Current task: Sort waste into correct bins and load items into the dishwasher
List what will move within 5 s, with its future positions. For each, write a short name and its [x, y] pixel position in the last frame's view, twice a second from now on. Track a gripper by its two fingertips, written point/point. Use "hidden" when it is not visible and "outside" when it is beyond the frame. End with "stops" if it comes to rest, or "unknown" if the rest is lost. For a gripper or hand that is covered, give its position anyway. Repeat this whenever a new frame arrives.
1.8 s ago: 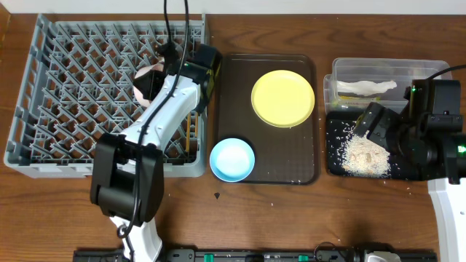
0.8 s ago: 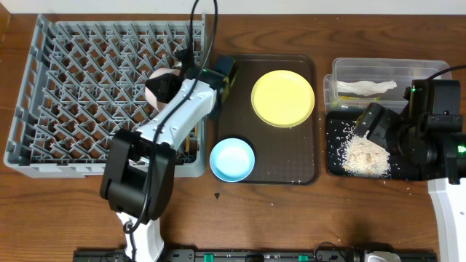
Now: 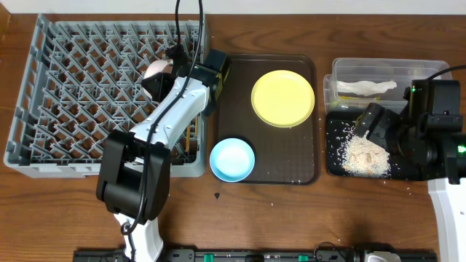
pink bowl: [159, 80] [167, 78] [173, 74] [172, 76] [161, 66] [158, 64] [158, 64] [160, 65] [160, 69] [158, 76] [156, 84]
robot's left gripper: [144, 85]/[145, 85] [150, 88]/[158, 91] [159, 92]/[166, 94] [154, 89]/[159, 91] [149, 87]/[150, 87] [147, 88]/[153, 90] [105, 60]/[122, 51] [139, 77]/[152, 67] [153, 83]/[154, 82] [129, 88]/[130, 87] [132, 98]/[134, 98]

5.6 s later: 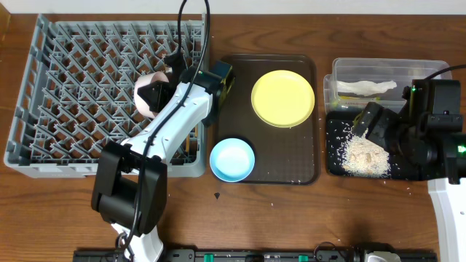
pink bowl: [152, 94] [154, 98] [157, 103] [159, 107] [161, 104] [162, 101] [160, 97] [160, 94] [161, 99] stops
robot's left gripper: [140, 92]/[141, 92] [142, 102]/[143, 102] [141, 105]/[142, 105] [151, 104]/[152, 104] [151, 105]/[152, 106] [150, 97]/[151, 97] [154, 94]/[155, 94] [152, 88]/[153, 88] [153, 94]/[154, 94] [152, 92]/[153, 93] [151, 98]/[152, 99]

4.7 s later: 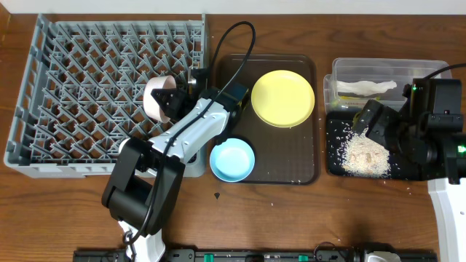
pink bowl: [160, 98] [160, 101] [169, 105] [180, 111] stops
light blue bowl: [232, 159] [232, 159] [232, 159] [232, 159] [232, 159] [232, 159] [248, 158] [271, 156] [273, 155] [272, 156] [250, 149]
robot's left gripper: [153, 93]/[154, 94] [151, 102]/[152, 103] [162, 120]/[167, 123] [164, 126]/[175, 132] [165, 126]/[183, 131] [223, 108]/[247, 112] [246, 156]/[248, 156] [279, 167]/[286, 168] [241, 145]/[259, 147] [254, 160]/[259, 161] [240, 146]/[241, 146]

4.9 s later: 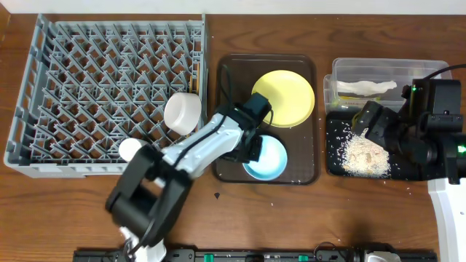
light blue bowl: [265, 158] [188, 111] [111, 86] [113, 84] [121, 89] [134, 94] [142, 98] [148, 100] stops
robot's left gripper: [245, 158]/[247, 158] [147, 104]/[148, 104] [95, 87]/[96, 87] [97, 81]/[98, 82] [104, 84]/[105, 84] [117, 82]/[125, 86] [134, 75]/[154, 81] [165, 95]/[191, 100] [204, 107]/[237, 113] [213, 110]/[244, 107] [222, 113]/[252, 109]
robot's right gripper: [355, 118]/[392, 138] [355, 118]/[392, 139] [355, 117]/[392, 137] [355, 117]/[392, 137] [355, 117]/[392, 137] [355, 117]/[392, 137] [355, 117]/[392, 137] [340, 117]/[370, 127] [314, 121]/[329, 125] [305, 116]/[317, 122] [302, 112]/[310, 116]

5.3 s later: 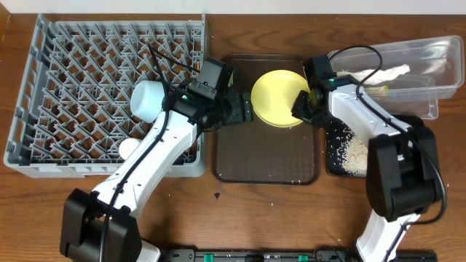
yellow plate: [282, 98] [282, 98] [282, 98] [281, 101] [280, 107] [276, 111] [272, 115] [269, 124] [269, 121] [268, 117] [265, 112]
clear plastic bin: [397, 74] [394, 79] [392, 82] stops
robot's left gripper: [223, 113]/[252, 109] [223, 113]/[252, 109] [222, 114]/[251, 109] [208, 120]/[236, 114] [219, 119]/[248, 114] [230, 113]/[259, 113] [236, 114]/[265, 114] [236, 117]/[265, 116] [237, 119]/[266, 118] [234, 116]/[258, 108] [247, 116]/[255, 113]
robot's right gripper: [298, 114]/[309, 119] [296, 103]/[311, 109] [288, 111]/[290, 112] [274, 131]/[274, 131] [285, 122]/[298, 125] [296, 129]/[309, 134] [299, 127]/[299, 127] [301, 127]/[301, 127] [299, 120]/[299, 120] [296, 117]/[296, 117] [295, 111]/[295, 111]

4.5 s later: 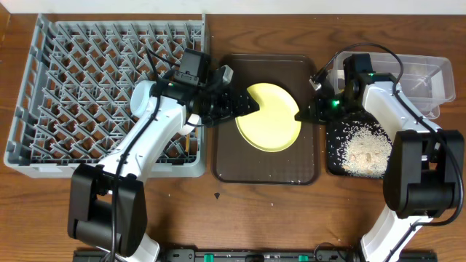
yellow plate: [268, 117] [265, 112] [198, 89] hidden [116, 89] [111, 93] [104, 99] [100, 102] stops
robot's left gripper: [234, 116]/[258, 108] [247, 116]/[255, 113] [189, 95]/[193, 94] [106, 82]/[111, 83] [105, 81]/[109, 83] [101, 83]/[120, 89] [80, 76]/[121, 78] [143, 91]/[187, 106] [166, 100]/[208, 120] stops
robot's right gripper: [296, 117]/[296, 117] [295, 111]/[295, 111] [303, 110]/[316, 109] [308, 113]/[322, 108] [308, 113]/[323, 108] [307, 114]/[323, 109] [307, 115]/[323, 110] [314, 121]/[332, 113] [318, 148]/[351, 125] [339, 134]/[384, 110] [334, 166]/[377, 146]

